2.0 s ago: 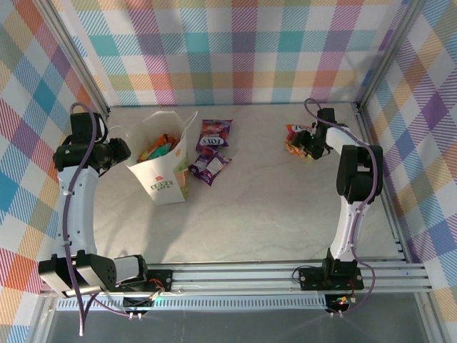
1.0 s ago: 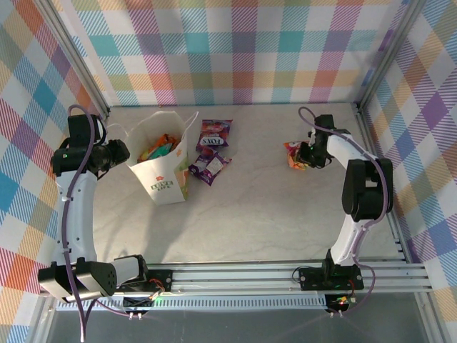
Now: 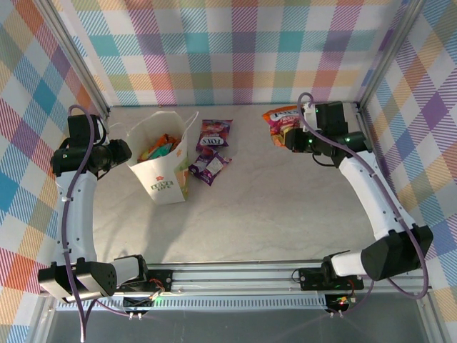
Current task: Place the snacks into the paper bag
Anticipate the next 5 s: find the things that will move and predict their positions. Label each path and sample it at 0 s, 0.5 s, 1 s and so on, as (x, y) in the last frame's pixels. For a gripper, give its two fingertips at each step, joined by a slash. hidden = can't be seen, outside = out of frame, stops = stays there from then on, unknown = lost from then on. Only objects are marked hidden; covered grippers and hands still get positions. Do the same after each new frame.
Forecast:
orange snack packet: (283, 126) (252, 122) (221, 118) (189, 114) (175, 135) (170, 145) stops
robot's left gripper: (115, 157)/(124, 152) (116, 157)/(126, 152) (112, 150)/(121, 145) (110, 145)/(114, 143) (106, 149)/(107, 148) (108, 150)/(109, 150) (108, 150)/(109, 150) (108, 150)/(108, 150) (108, 153)/(108, 152) (107, 154)/(107, 154) (106, 156)/(106, 156)
robot's right gripper: (286, 140)/(291, 140) (270, 133)/(275, 133) (244, 123)/(249, 122) (204, 127)/(208, 125) (180, 116)/(184, 115) (169, 118)/(172, 117) (187, 122)/(191, 121) (232, 148)/(239, 145) (240, 172)/(261, 171) (224, 175)/(246, 177) (213, 177)/(234, 181)

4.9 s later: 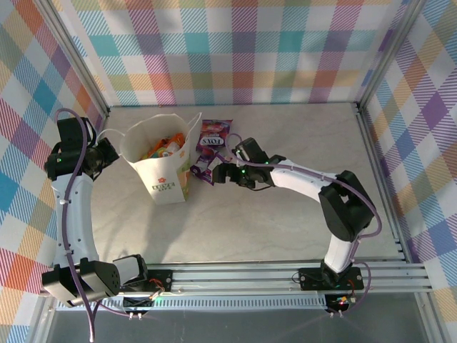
purple snack packet with white label: (211, 166) (211, 166) (211, 166) (211, 166) (211, 166) (210, 166) (208, 166) (206, 166) (209, 168) (220, 164) (231, 154)
robot's right gripper: (215, 178)/(236, 181) (207, 166)/(227, 170) (210, 163)/(230, 168) (210, 159)/(229, 164) (209, 160)/(228, 165) (208, 159)/(227, 165) (204, 158)/(223, 165) (206, 163)/(218, 166) (212, 165)/(217, 166) (222, 165)/(226, 165) (233, 149)/(236, 149)

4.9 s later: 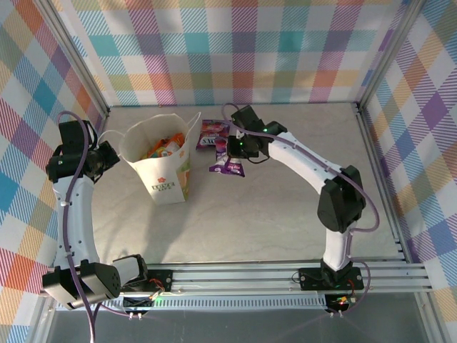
purple snack packet with white label: (228, 157) (242, 141) (243, 138) (228, 130) (212, 123) (196, 115) (175, 113) (160, 115) (156, 123) (152, 130) (150, 133)
robot's left gripper: (106, 159)/(108, 158) (106, 159)/(107, 158) (105, 155)/(109, 153) (109, 151)/(110, 150) stops
robot's right gripper: (230, 152)/(233, 152) (245, 137)/(248, 137) (246, 133)/(249, 133) (244, 126)/(247, 126) (234, 118)/(237, 117) (202, 112)/(204, 111) (174, 103)/(176, 102) (165, 113)/(167, 112) (160, 124)/(163, 123) (156, 125)/(158, 124) (153, 130)/(155, 129)

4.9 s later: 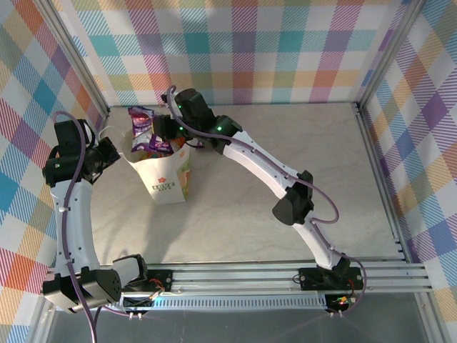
purple snack packet with white label: (149, 131) (151, 138) (149, 144) stops
robot's left gripper: (110, 153)/(110, 153) (110, 154)/(110, 153) (109, 154)/(110, 153) (109, 154)/(110, 153) (106, 151)/(110, 149) (105, 150)/(112, 145) stops
robot's right gripper: (153, 127)/(155, 127) (153, 133)/(156, 132) (151, 138)/(162, 136) (154, 139)/(166, 136) (171, 128)/(187, 122) (222, 144)/(244, 137) (256, 152)/(277, 156) (241, 149)/(260, 155) (232, 143)/(250, 149) (226, 140)/(244, 147) (223, 138)/(240, 145)

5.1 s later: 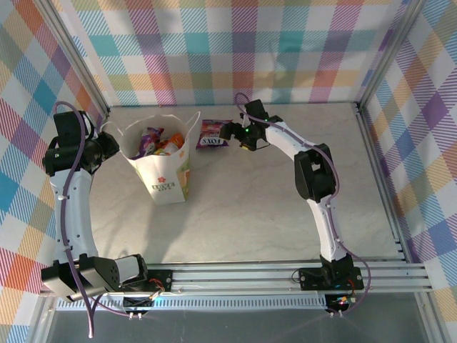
Fox's candy packet: (214, 134) (214, 134) (214, 134) (214, 134) (213, 134) (214, 136) (221, 140) (227, 134) (235, 130) (244, 124) (239, 118)
robot's right gripper: (222, 138)/(239, 145) (217, 135)/(234, 144) (215, 132)/(231, 141) (210, 132)/(225, 141) (215, 138)/(221, 142) (217, 141)/(219, 142) (224, 144)/(226, 145) (230, 136)/(231, 137) (239, 135)/(241, 136) (250, 129)/(252, 129) (246, 124)/(248, 124)

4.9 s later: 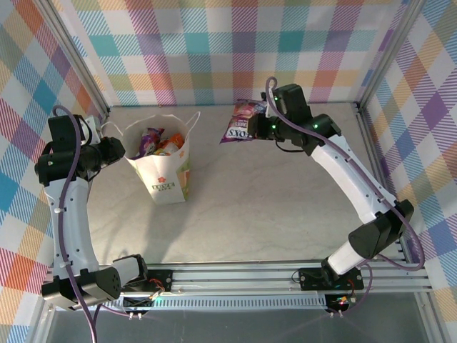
Fox's candy packet: (243, 121) (221, 104) (190, 101) (177, 107) (173, 116) (171, 124) (172, 129) (168, 134) (161, 139) (161, 141) (161, 143)
robot's right gripper: (248, 127)/(251, 127) (228, 111)/(230, 111) (197, 110)/(199, 109) (183, 115)/(185, 114) (179, 123)/(181, 122) (177, 128)/(180, 128) (176, 133)/(181, 131) (171, 138)/(173, 137) (171, 141)/(172, 140) (173, 138)/(175, 137) (168, 141)/(170, 140)

